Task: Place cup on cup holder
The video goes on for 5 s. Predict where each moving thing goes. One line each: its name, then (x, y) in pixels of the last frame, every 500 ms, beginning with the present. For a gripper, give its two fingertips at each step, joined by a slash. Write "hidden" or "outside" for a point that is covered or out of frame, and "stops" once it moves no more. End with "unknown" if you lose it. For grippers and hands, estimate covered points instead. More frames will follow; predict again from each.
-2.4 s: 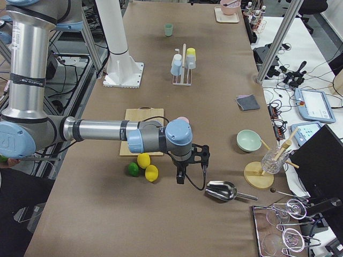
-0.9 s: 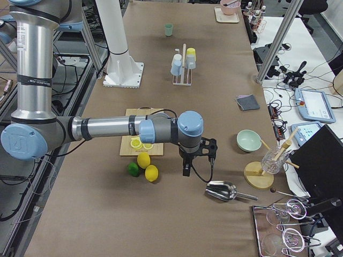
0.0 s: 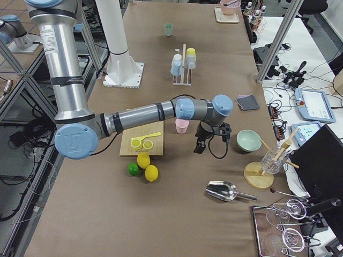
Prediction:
robot's left gripper: outside/(200, 3) outside/(207, 2) outside/(215, 1) outside/(221, 3) (216, 5)/(216, 12) (211, 15)/(212, 22) (204, 19)/(204, 27) (196, 21)/(196, 29) (189, 21)/(187, 29) (183, 25)/(180, 33) (177, 26)/(174, 34)
robot's right gripper: (196, 138)/(195, 152) (201, 127)/(200, 141) (201, 124)/(200, 137) (199, 122)/(199, 134) (197, 121)/(197, 133) (191, 121)/(191, 133) (188, 122)/(187, 133) (184, 122)/(184, 134) (182, 123)/(182, 134) stops

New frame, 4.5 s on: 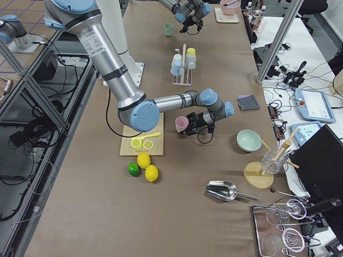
pink cup: (182, 125) (184, 124) (186, 122) (193, 120) (202, 116) (206, 112) (209, 107) (207, 104) (207, 96) (207, 87) (208, 77)
robot's left gripper: (182, 25)/(180, 33) (177, 26)/(174, 34) (175, 27)/(172, 34) (175, 28)/(171, 35) (174, 28)/(170, 35) (172, 27)/(169, 34) stops
robot's right gripper: (181, 123)/(181, 133) (181, 124)/(181, 133) (184, 123)/(184, 131) (195, 120)/(194, 129) (204, 114)/(204, 125) (210, 107)/(210, 118) (210, 103)/(212, 114) (209, 98)/(210, 108) (208, 89)/(212, 99) (208, 79)/(213, 86) (207, 71)/(213, 75)

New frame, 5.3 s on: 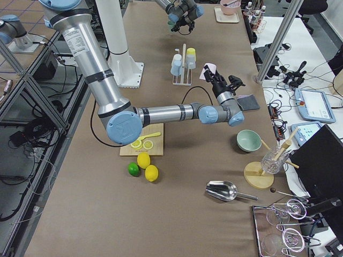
pink cup: (208, 72) (208, 63) (207, 55) (205, 53) (200, 49) (196, 46) (193, 49) (190, 52) (191, 52) (194, 51) (197, 51)
green cup: (172, 25) (184, 19) (196, 14) (206, 14) (214, 13) (221, 12) (222, 9) (222, 6) (216, 8) (208, 15) (196, 28)
robot's left gripper: (173, 26)/(171, 31) (184, 21)/(183, 25) (198, 13)/(197, 17) (208, 15)/(208, 19) (217, 16)/(217, 19) (222, 13)/(223, 15) (225, 8)/(225, 7) (225, 6)/(223, 4) (222, 5)/(219, 2) (211, 16)/(207, 14) (199, 28)/(195, 26)
robot's right gripper: (206, 66)/(213, 69) (204, 55)/(213, 55) (202, 52)/(212, 51) (200, 49)/(209, 47) (195, 45)/(204, 43) (191, 44)/(200, 41) (188, 48)/(196, 45) (185, 51)/(193, 48) (184, 50)/(193, 47) (190, 50)/(199, 47) (192, 49)/(201, 46)

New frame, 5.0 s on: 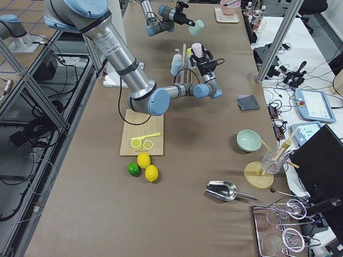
pink cup: (197, 50) (195, 58) (192, 66) stops
green cup: (196, 28) (189, 33) (182, 39) (181, 39) (181, 40) (181, 42) (181, 43) (181, 43) (180, 46) (179, 50) (177, 53)
robot's left gripper: (200, 27)/(195, 26) (190, 35)/(185, 33) (185, 38)/(181, 36) (184, 38)/(180, 37) (184, 40)/(180, 39) (184, 42)/(180, 41) (184, 43)/(180, 42) (184, 43)/(180, 42) (184, 43)/(179, 43) (186, 39)/(181, 39) (196, 30)/(191, 33)
robot's right gripper: (192, 49)/(201, 46) (190, 48)/(199, 45) (188, 50)/(200, 46) (192, 52)/(204, 48) (202, 59)/(214, 57) (204, 68)/(215, 71) (198, 80)/(206, 87) (192, 85)/(197, 96) (188, 86)/(191, 100) (181, 94)/(182, 110) (176, 112)/(178, 128)

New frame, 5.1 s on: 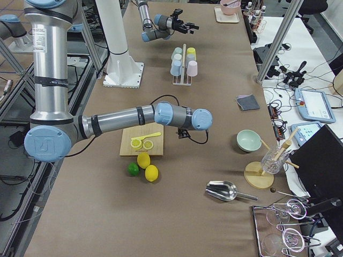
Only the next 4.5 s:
robot's left gripper: (199, 29)/(194, 33) (207, 30)/(203, 37) (212, 29)/(208, 35) (212, 26)/(209, 31) (208, 25)/(206, 29) (205, 20)/(203, 25) (201, 13)/(199, 19) (198, 7)/(196, 12) (197, 3)/(196, 9) (198, 4)/(196, 9)
robot's right gripper: (175, 115)/(177, 132) (177, 131)/(179, 148) (180, 145)/(182, 162) (179, 151)/(178, 168) (175, 154)/(172, 170) (178, 158)/(176, 174) (185, 157)/(184, 174) stops

